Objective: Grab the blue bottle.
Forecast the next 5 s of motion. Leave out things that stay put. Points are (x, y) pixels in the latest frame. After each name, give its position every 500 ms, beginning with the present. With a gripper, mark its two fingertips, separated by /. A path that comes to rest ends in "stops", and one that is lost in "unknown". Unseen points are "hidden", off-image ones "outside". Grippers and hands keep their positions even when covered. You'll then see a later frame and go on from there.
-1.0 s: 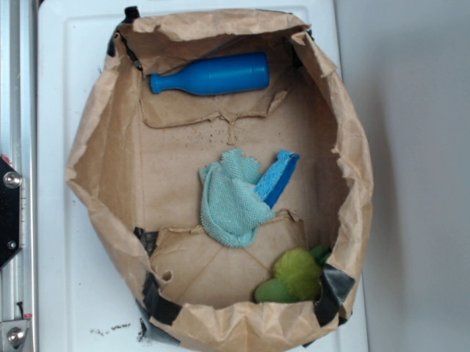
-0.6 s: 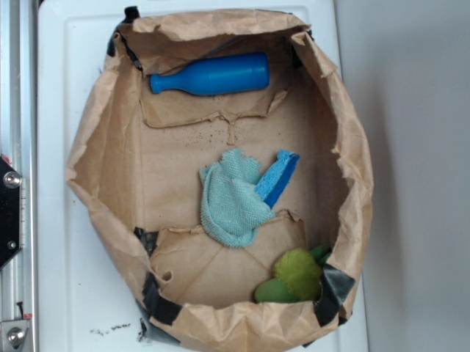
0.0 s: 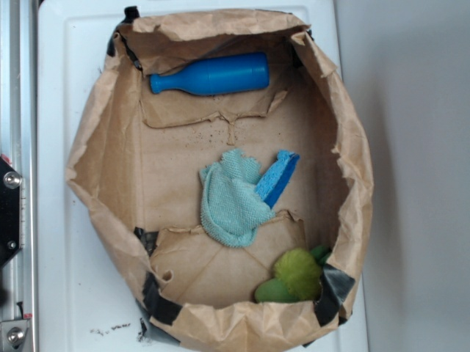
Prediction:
blue plastic bottle: (213, 75) (213, 75) hidden hidden hidden hidden (213, 75) (213, 75) (213, 75) (211, 80) (208, 85)
black robot gripper: outside (138, 301)/(133, 181) (187, 211)/(191, 99) (225, 200)/(243, 97) (247, 183)/(267, 83) (253, 166)/(269, 65) (256, 145)/(257, 44) (218, 134)/(220, 37) (214, 126)/(204, 38) (211, 120)/(204, 51) (208, 115)/(203, 63)

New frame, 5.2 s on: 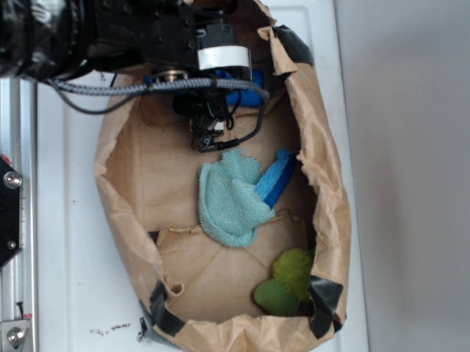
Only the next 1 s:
blue plastic bottle: (207, 87) (221, 83) (229, 81)
black robot gripper: (207, 112)/(203, 68) (223, 108)/(224, 65) (233, 106)/(237, 62)

